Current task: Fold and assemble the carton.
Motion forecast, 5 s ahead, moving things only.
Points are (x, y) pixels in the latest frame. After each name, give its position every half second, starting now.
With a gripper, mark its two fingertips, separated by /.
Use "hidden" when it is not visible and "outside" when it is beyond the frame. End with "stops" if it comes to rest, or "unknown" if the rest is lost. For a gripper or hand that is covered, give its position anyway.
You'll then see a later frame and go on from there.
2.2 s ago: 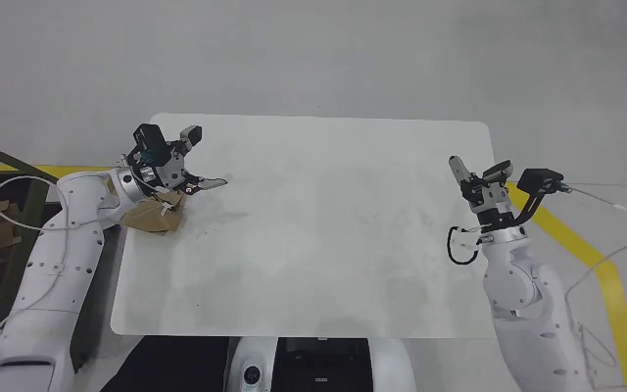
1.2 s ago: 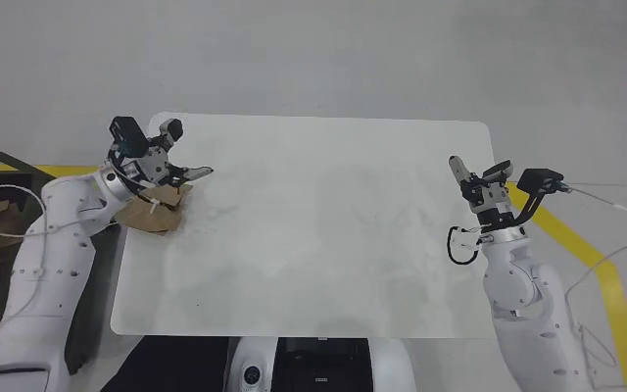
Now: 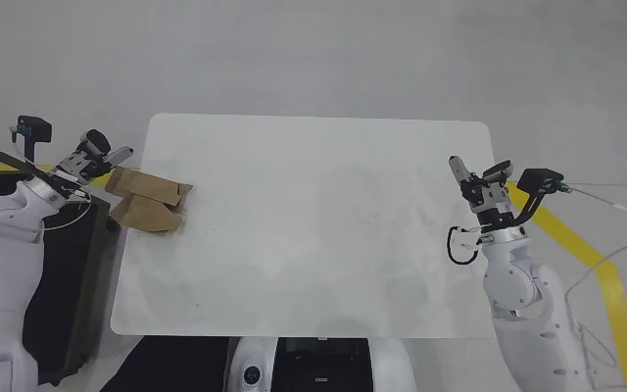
brown cardboard carton: (149, 200) (149, 200) (149, 200) (149, 200) (149, 200) (149, 200) (149, 200) (149, 200) (148, 196) (148, 178) (174, 163)
robot's left gripper: (104, 137)/(133, 152) (101, 139)/(130, 151) (70, 160)/(85, 146) (81, 195)/(92, 167) (104, 202)/(113, 169) (110, 202)/(119, 166) (111, 201)/(120, 165) (122, 203)/(124, 163) (126, 199)/(125, 163) (119, 168)/(118, 168) (123, 132)/(122, 132)

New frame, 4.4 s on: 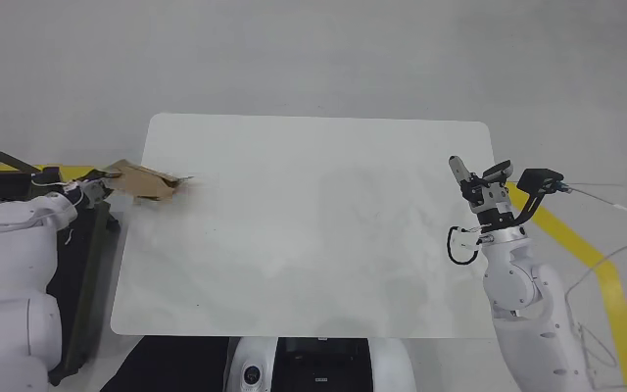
brown cardboard carton: (143, 181) (169, 166) (194, 151) (237, 150) (277, 168) (291, 187) (291, 187) (291, 187) (291, 187) (294, 185) (304, 180)
robot's left gripper: (122, 173)/(122, 172) (118, 140)/(117, 139) (163, 115)/(163, 115) (225, 111)/(225, 111) (277, 125)/(277, 125) (293, 138)/(293, 138) (293, 138)/(293, 138) (293, 138)/(293, 138) (293, 138)/(293, 138) (294, 138)/(294, 138) (308, 131)/(309, 131)
robot's right gripper: (450, 159)/(494, 159) (450, 159)/(494, 159) (450, 159)/(494, 159) (450, 159)/(494, 159) (450, 159)/(494, 159) (450, 159)/(494, 159) (450, 159)/(494, 159) (450, 159)/(494, 159) (450, 159)/(494, 159) (448, 160)/(492, 159) (407, 180)/(433, 172)

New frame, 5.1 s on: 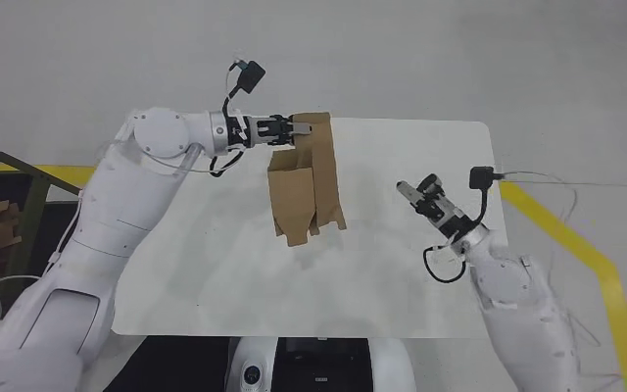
brown cardboard carton: (306, 179) (316, 191) (318, 195) (314, 210) (314, 216) (321, 210) (332, 201) (343, 191) (369, 171) (378, 162) (383, 156)
robot's left gripper: (312, 130)/(313, 130) (332, 143)/(333, 143) (335, 148)/(335, 148) (338, 168)/(338, 168) (341, 169)/(341, 169) (346, 172)/(346, 172) (345, 173)/(346, 172) (314, 139)/(314, 119) (316, 139)/(320, 108) (328, 144)/(336, 113) (329, 144)/(337, 114)
robot's right gripper: (399, 186)/(419, 178) (366, 213)/(370, 201) (368, 213)/(369, 201) (355, 222)/(352, 208) (347, 222)/(342, 212) (338, 220)/(335, 217) (336, 217)/(336, 217) (358, 191)/(358, 191) (393, 171)/(392, 172) (386, 169)/(386, 169) (388, 168)/(388, 168)

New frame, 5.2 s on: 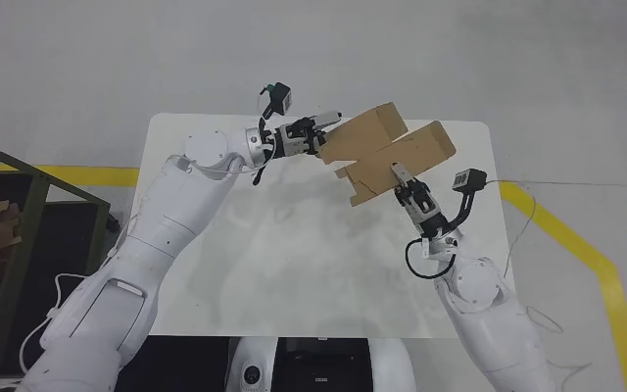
robot's left gripper: (331, 146)/(340, 115) (336, 146)/(341, 114) (339, 143)/(343, 113) (345, 138)/(350, 108) (341, 137)/(347, 111) (342, 135)/(353, 110) (342, 137)/(359, 114) (347, 133)/(358, 122) (350, 131)/(354, 128) (352, 136)/(356, 133) (355, 135)/(355, 135)

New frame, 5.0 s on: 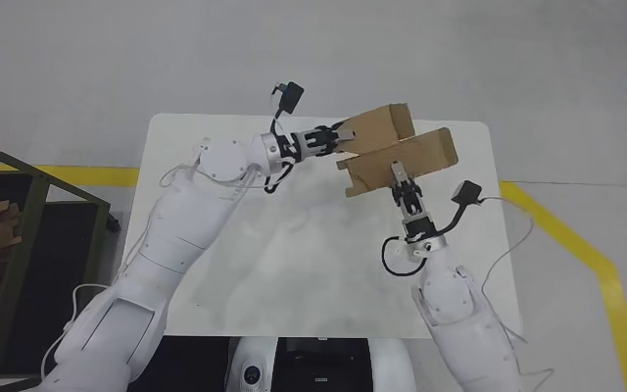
brown cardboard carton: (395, 150) (345, 155) (342, 175) (339, 195) (337, 212) (338, 216) (343, 219) (350, 221) stops
robot's left gripper: (355, 135)/(355, 135) (338, 140)/(338, 140) (331, 181)/(331, 181) (332, 192)/(332, 192) (335, 199)/(335, 199) (337, 203)/(337, 203) (334, 203)/(335, 203) stops
robot's right gripper: (395, 161)/(395, 165) (415, 167)/(407, 177) (380, 197)/(374, 195) (378, 207)/(367, 204) (379, 207)/(365, 206) (367, 215)/(354, 214) (378, 215)/(351, 213) (383, 214)/(352, 213) (375, 211)/(351, 210) (352, 207)/(348, 207) (347, 207)/(347, 207)

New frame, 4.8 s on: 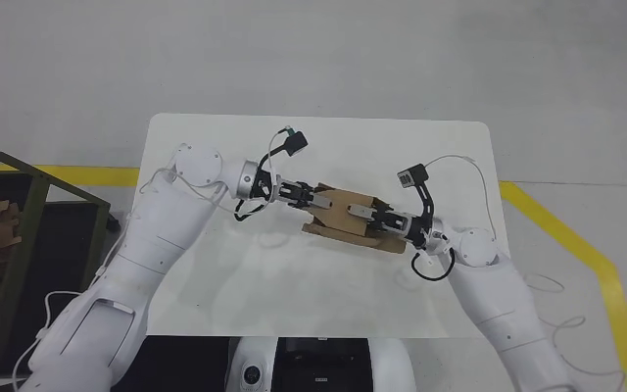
brown cardboard carton: (352, 219) (350, 218) (349, 216) (345, 217) (345, 217) (346, 218) (343, 224) (333, 233) (333, 233) (345, 220) (349, 214)
robot's left gripper: (333, 206)/(333, 206) (332, 205)/(334, 206) (321, 208)/(321, 216) (331, 214)/(326, 224) (336, 216)/(336, 223) (329, 206)/(326, 212) (319, 193)/(317, 195) (320, 191)/(319, 193) (326, 198)/(325, 201) (313, 180)/(308, 184) (323, 192)/(321, 203)
robot's right gripper: (349, 207)/(347, 207) (347, 205)/(347, 205) (346, 203)/(346, 203) (342, 203)/(342, 203) (339, 206)/(339, 206) (347, 203)/(347, 203) (342, 211)/(342, 211) (328, 223)/(328, 223) (326, 223)/(326, 223) (345, 208)/(345, 208) (353, 201)/(352, 201)

